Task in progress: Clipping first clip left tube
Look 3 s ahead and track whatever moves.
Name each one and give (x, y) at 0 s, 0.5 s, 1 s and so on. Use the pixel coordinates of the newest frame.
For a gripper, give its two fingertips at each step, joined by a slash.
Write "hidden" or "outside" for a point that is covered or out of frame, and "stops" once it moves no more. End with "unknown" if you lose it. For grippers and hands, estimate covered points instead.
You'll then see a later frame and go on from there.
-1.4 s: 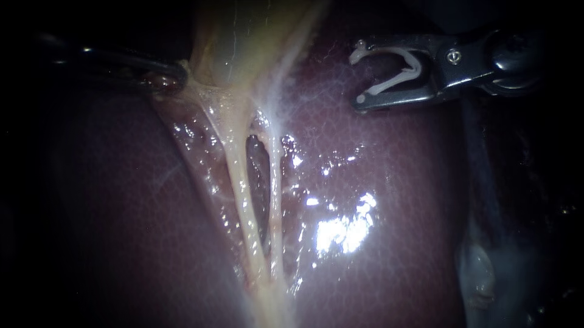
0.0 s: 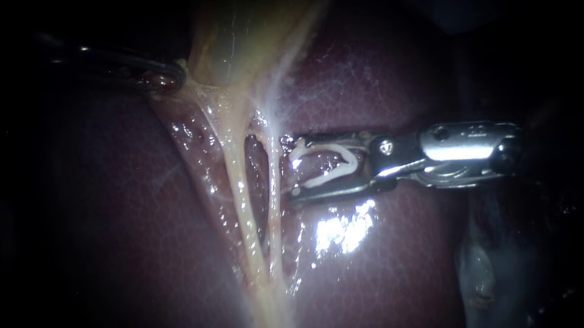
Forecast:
white surgical clip: (324, 164) (302, 199) (288, 221) (283, 231) (266, 238) (250, 254) (242, 259)
right gripper: (290, 143)/(288, 200) (274, 177)/(266, 234) (262, 201)/(257, 255) (256, 212)/(253, 262) (240, 223)/(237, 273) (220, 240)/(230, 290) (208, 246)/(225, 296)

